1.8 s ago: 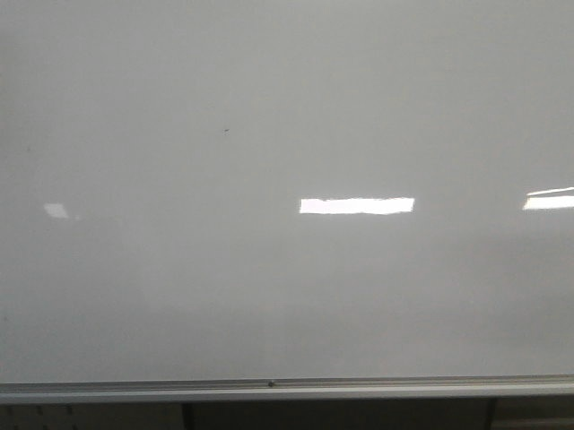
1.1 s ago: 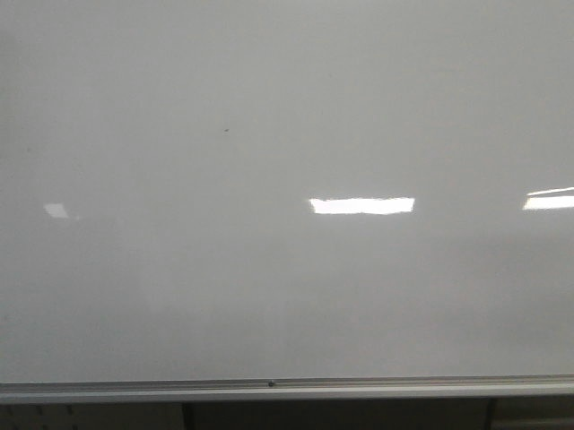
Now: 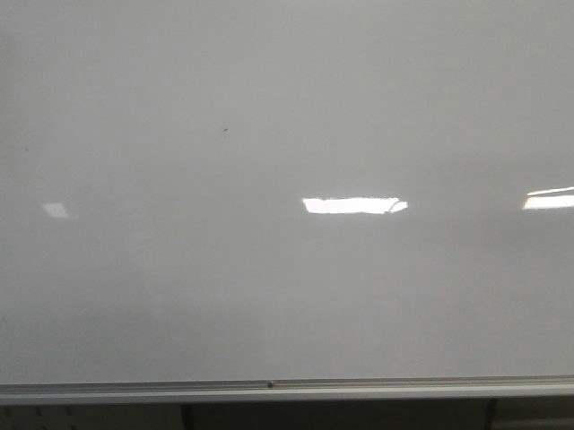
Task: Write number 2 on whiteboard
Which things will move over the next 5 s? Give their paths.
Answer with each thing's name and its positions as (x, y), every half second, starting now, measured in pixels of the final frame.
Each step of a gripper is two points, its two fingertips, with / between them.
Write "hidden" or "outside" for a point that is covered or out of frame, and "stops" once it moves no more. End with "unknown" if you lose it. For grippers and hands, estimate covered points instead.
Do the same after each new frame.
black-tipped whiteboard marker wrapped in tape: hidden hidden hidden hidden hidden hidden hidden (108, 81) (179, 82) (201, 86) (203, 77)
robot's left gripper: outside outside outside outside outside outside outside (113, 113)/(120, 112) (169, 132)/(171, 130) (175, 134)/(177, 132) (179, 121)/(180, 119)

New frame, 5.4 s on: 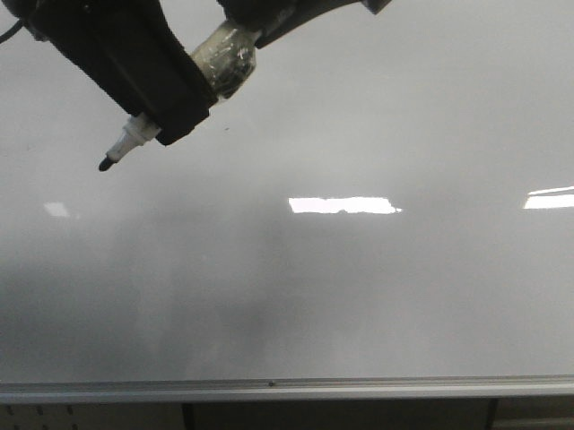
black-tipped whiteboard marker wrapped in tape: (201, 73) (341, 89) (364, 57) (387, 25) (401, 6) (402, 9) (449, 5) (463, 12) (444, 19) (479, 16) hidden
robot's left gripper: (184, 115)/(188, 111) (187, 114)/(200, 102) (192, 108)/(192, 108) (193, 107)/(193, 107) (197, 104)/(197, 104) (197, 104)/(197, 104) (197, 104)/(197, 104) (201, 101)/(201, 101) stops
robot's right gripper: outside outside/(374, 2) outside outside outside outside outside outside outside outside outside

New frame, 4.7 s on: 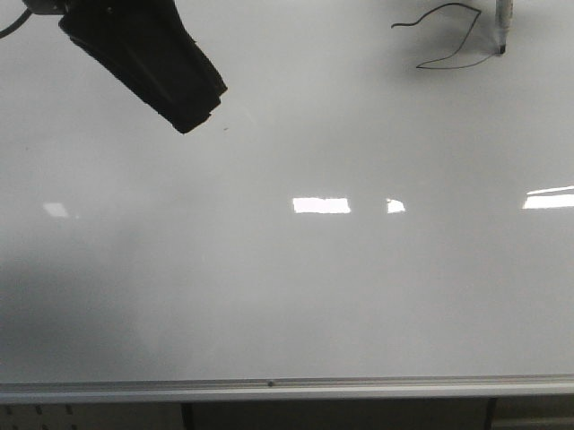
black-tipped whiteboard marker wrapped in tape: (504, 13) hidden (517, 22) (352, 18) (325, 20) (234, 64) hidden hidden hidden hidden hidden
robot's left gripper: (201, 100)/(201, 100) (202, 100)/(202, 100) (239, 69)/(257, 41) (354, 14)/outside outside (226, 99)/(234, 96) outside outside outside outside outside

